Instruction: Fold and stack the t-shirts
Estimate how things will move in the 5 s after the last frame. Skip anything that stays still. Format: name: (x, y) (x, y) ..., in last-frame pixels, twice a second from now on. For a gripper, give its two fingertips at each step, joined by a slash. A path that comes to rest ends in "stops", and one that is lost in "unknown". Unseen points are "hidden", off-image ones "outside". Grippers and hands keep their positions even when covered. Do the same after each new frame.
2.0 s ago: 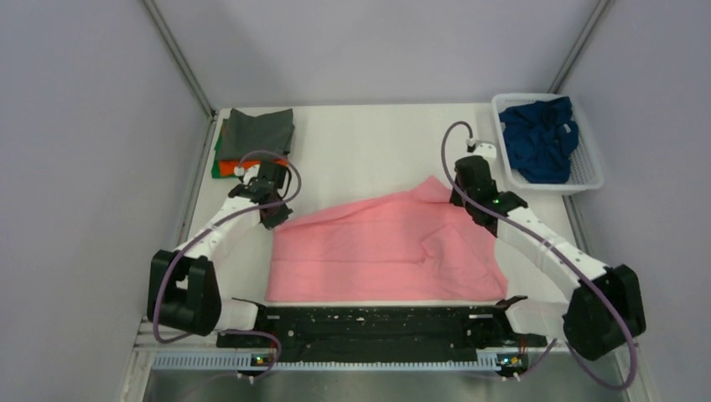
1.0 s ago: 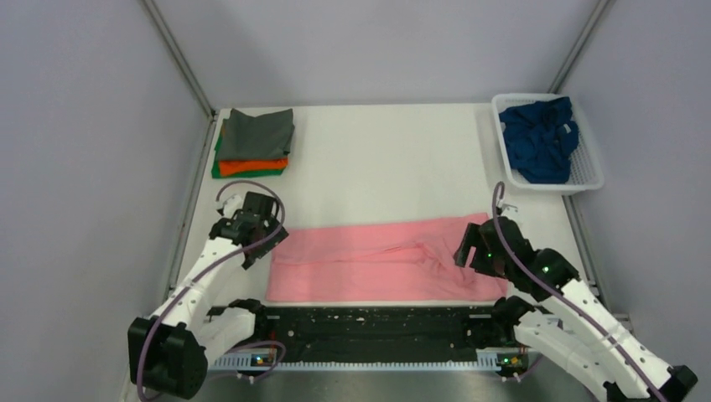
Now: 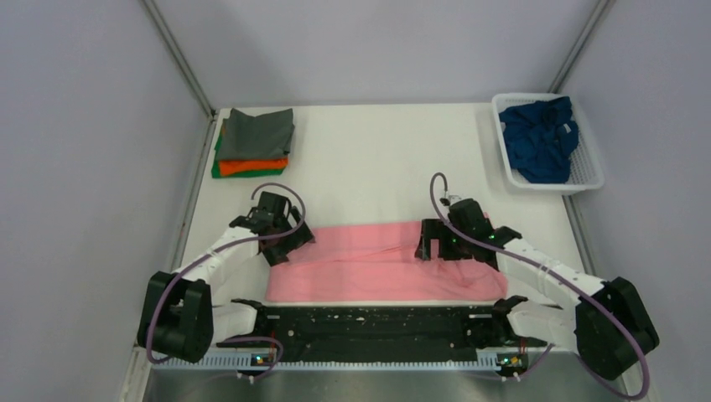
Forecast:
pink t-shirt: (389, 261) (389, 261) (389, 261) (383, 244) (381, 211) (380, 201) stops
robot's left gripper: (288, 258)/(313, 241) (284, 259)/(309, 242) (292, 254)/(319, 239) (315, 259)/(342, 247) (362, 259)/(390, 249) (382, 258)/(412, 252) (353, 261)/(384, 257) (343, 285)/(358, 283) (355, 286)/(355, 286) (355, 286)/(355, 286) (352, 294)/(352, 294)
robot's right gripper: (416, 254)/(445, 253) (403, 281)/(424, 272) (419, 263)/(447, 266) (420, 210)/(448, 218) (378, 151)/(401, 149) (352, 137)/(374, 132) (386, 141)/(415, 136) (402, 221)/(431, 222) (412, 260)/(439, 259) (415, 280)/(425, 280) (422, 291)/(422, 291)

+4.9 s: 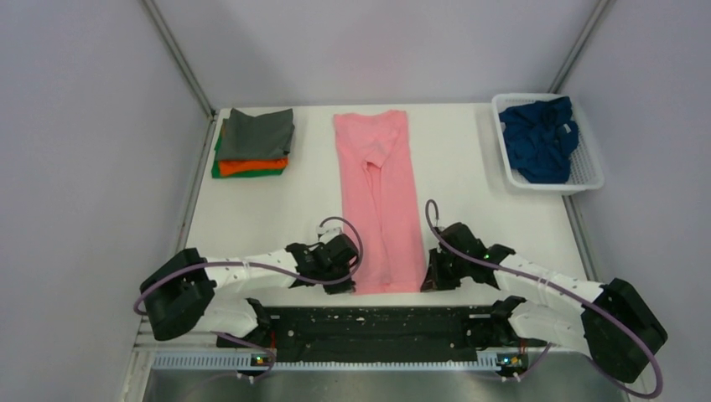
pink t-shirt: (379, 202) (378, 210) (377, 190) (377, 180) (377, 179) (377, 179) (377, 179) (377, 179) (377, 179) (379, 206) (381, 204)
robot's left gripper: (353, 290)/(353, 290) (350, 296)/(350, 296) (352, 233)/(352, 233) (348, 198)/(348, 198) (343, 190)/(351, 187) (321, 202)/(347, 188) (331, 245)/(350, 235) (348, 237)/(348, 237) (348, 236)/(348, 236) (349, 264)/(349, 264) (342, 247)/(342, 247)
robot's right gripper: (422, 289)/(423, 289) (419, 292)/(419, 292) (403, 229)/(403, 229) (406, 189)/(406, 189) (403, 178)/(407, 180) (402, 184)/(423, 194) (414, 219)/(436, 229) (412, 229)/(431, 235) (414, 234)/(417, 235) (421, 258)/(421, 258) (428, 240)/(428, 240)

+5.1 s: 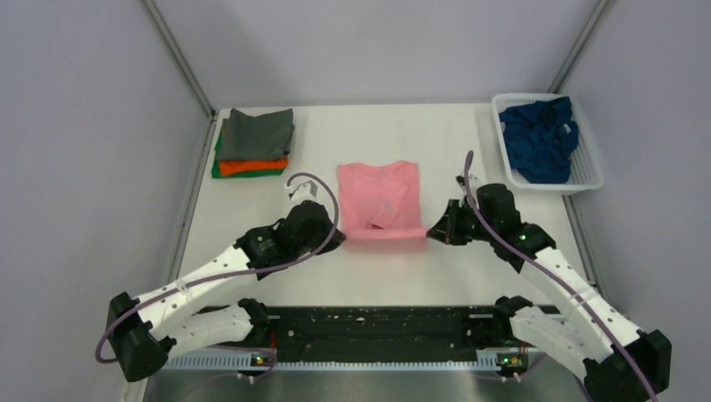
pink t-shirt: (381, 202) (380, 198) (379, 196) (381, 193) (382, 192) (382, 192) (363, 185) (329, 159) (293, 126) (283, 116) (267, 120)
robot's left gripper: (343, 236)/(343, 236) (338, 185)/(338, 185) (340, 164)/(340, 164) (331, 166)/(353, 156) (329, 193)/(354, 184) (338, 189)/(360, 184) (340, 176)/(340, 176) (301, 139)/(301, 139) (284, 101)/(284, 101) (276, 89)/(276, 89) (240, 94)/(240, 94)
robot's right gripper: (428, 233)/(428, 233) (428, 190)/(428, 190) (427, 172)/(427, 172) (415, 158)/(430, 161) (430, 177)/(458, 181) (446, 196)/(476, 201) (448, 207)/(479, 212) (443, 209)/(473, 214) (441, 211)/(470, 216) stops

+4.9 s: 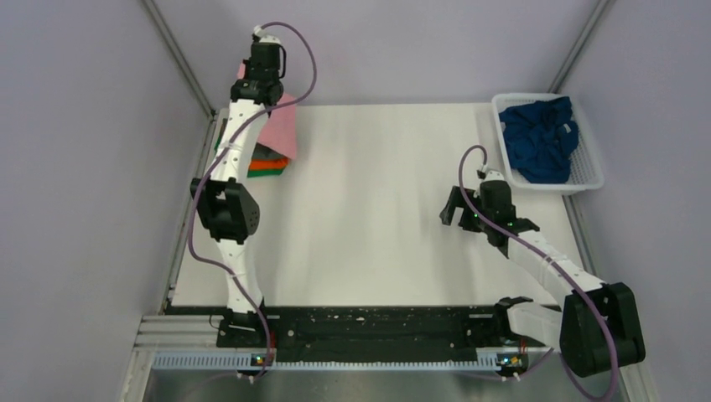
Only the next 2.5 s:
pink t-shirt: (268, 118) (263, 127) (256, 128) stops
robot's left gripper: (249, 93)/(249, 93) (237, 112)/(237, 112) (223, 112)/(223, 112) (206, 117)/(234, 113) (262, 133)/(293, 122) (288, 211)/(318, 204)
robot's right gripper: (442, 214)/(472, 219) (445, 215)/(475, 221) (447, 217)/(476, 223) (449, 216)/(479, 223) (451, 206)/(481, 213) (455, 206)/(485, 214)

